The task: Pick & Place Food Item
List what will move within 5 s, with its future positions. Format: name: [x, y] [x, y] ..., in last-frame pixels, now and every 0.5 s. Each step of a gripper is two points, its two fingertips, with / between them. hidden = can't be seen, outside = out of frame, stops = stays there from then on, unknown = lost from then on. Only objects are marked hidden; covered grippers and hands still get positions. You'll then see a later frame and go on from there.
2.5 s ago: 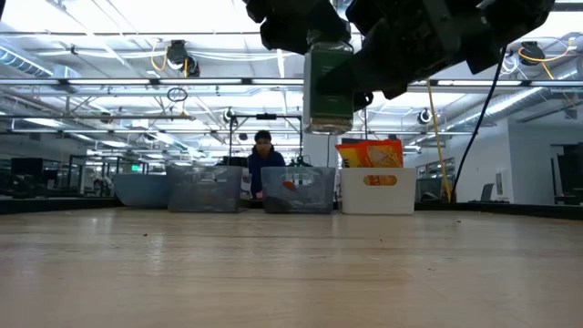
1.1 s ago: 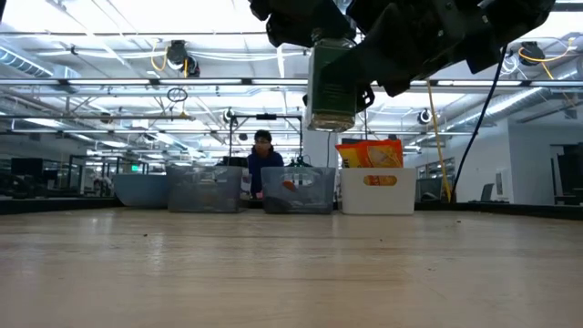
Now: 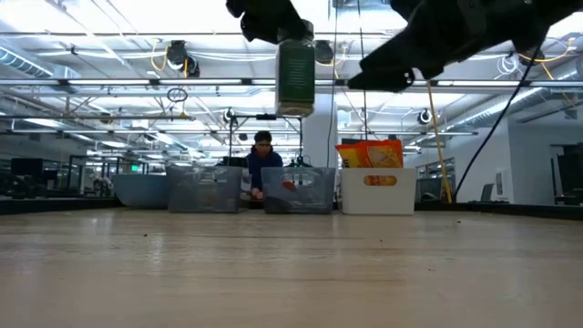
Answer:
green-labeled spice jar: [295, 69] [266, 88] [237, 106] [215, 129] [222, 163] [228, 181] stops
robot's left gripper: [303, 48]/[305, 33] [279, 87]/[281, 77] [254, 93]/[257, 81] [214, 106]/[220, 101] [224, 141]/[231, 138] [231, 164]/[239, 162] [230, 166]/[244, 162] [226, 132]/[241, 123] [246, 96]/[258, 75] [267, 58]/[271, 22] outside
robot's right gripper: [358, 66]/[346, 85] [397, 64]/[389, 87] [411, 62]/[400, 80] [404, 49]/[397, 70] [399, 56]/[395, 76] [399, 58]/[395, 77] [400, 64]/[396, 80] stops

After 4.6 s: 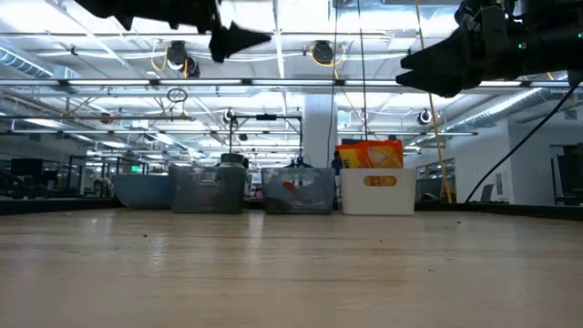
robot's left gripper: [271, 41]/outside outside outside outside outside outside outside outside [280, 10]/outside [281, 23]/outside [283, 4]/outside

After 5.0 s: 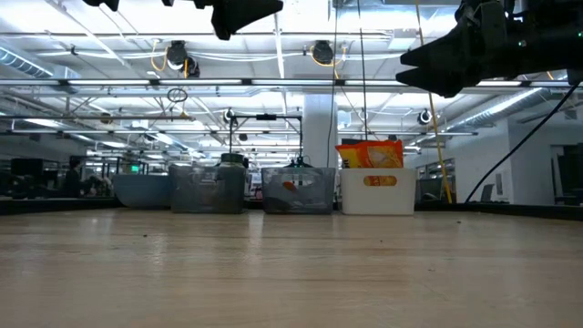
robot's left gripper: [283, 4]/outside outside outside outside [283, 1]/outside [284, 22]/outside [364, 52]/outside [388, 42]/outside [381, 54]/outside stops
robot's right gripper: [399, 61]/[395, 78] [399, 61]/[395, 78] [399, 26]/[396, 46] [399, 23]/[397, 40] [382, 35]/[377, 49] [450, 54]/[432, 76] [576, 112]/[524, 139] outside/[571, 179] outside outside outside

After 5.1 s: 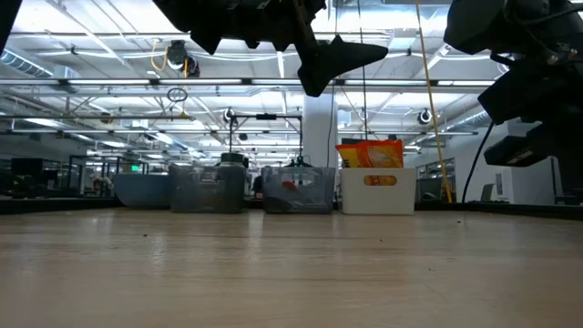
yellow beef ramen packet: hidden hidden [506, 152] [383, 116] [326, 82] [298, 79] [287, 64] stops
robot's left gripper: [382, 52]/outside [365, 55]/outside [300, 48]/[291, 1] [272, 56]/[268, 22] [274, 49]/[282, 25] [280, 35]/[292, 9] [272, 44]/[290, 26] [277, 39]/[292, 25] [280, 35]/[288, 28] [281, 32]/[288, 27] [283, 30]/[286, 28]
robot's right gripper: outside outside [475, 116]/[475, 116] [369, 71]/[369, 71] [326, 27]/[326, 27] [298, 41]/[298, 41] [295, 20]/[295, 20] stops

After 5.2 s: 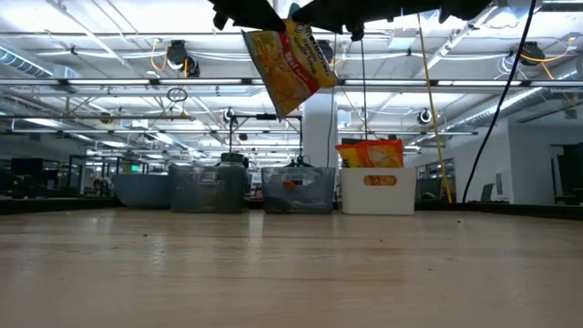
yellow beef ramen packet: [290, 65] [291, 65] [286, 69] [275, 75] [267, 66] [271, 71] [276, 75] stops
robot's left gripper: [285, 29]/[285, 29] [285, 29]/[285, 29] [282, 35]/[282, 35] [274, 36]/[274, 36] [271, 35]/[271, 35] [285, 41]/[285, 41] stops
robot's right gripper: [294, 17]/[294, 17] [294, 17]/[294, 17] [288, 4]/[291, 9] [311, 7]/[311, 21] [316, 7]/[312, 23] [305, 21]/[300, 37] [292, 23]/[289, 39] [287, 39]/[285, 54] [285, 34]/[283, 47] [284, 40]/[284, 43] [284, 42]/[284, 42]

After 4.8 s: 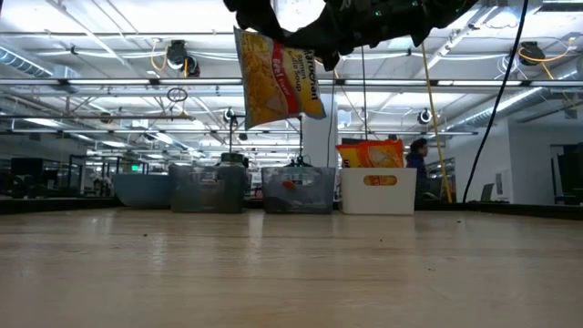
yellow beef ramen packet: [279, 77] [278, 77] [277, 76] [279, 71] [285, 85] [299, 70] [335, 84] [357, 108] [376, 132] [369, 151] [367, 161]
robot's left gripper: [283, 41]/[283, 41] [283, 42]/[283, 42] [282, 43]/[283, 38] [274, 26]/[276, 13] [250, 18]/[251, 7] [235, 39]/[236, 27] [237, 55]/[238, 42] [238, 59]/[238, 43] [239, 54]/[238, 37] stops
robot's right gripper: [284, 42]/[284, 42] [284, 41]/[284, 41] [284, 40]/[284, 40] [285, 36]/[285, 36] [289, 50]/[289, 50] [304, 37]/[304, 37] [340, 56]/[340, 56] [356, 77]/[356, 77] [377, 104]/[377, 104] [371, 122]/[371, 122] [367, 143]/[367, 143]

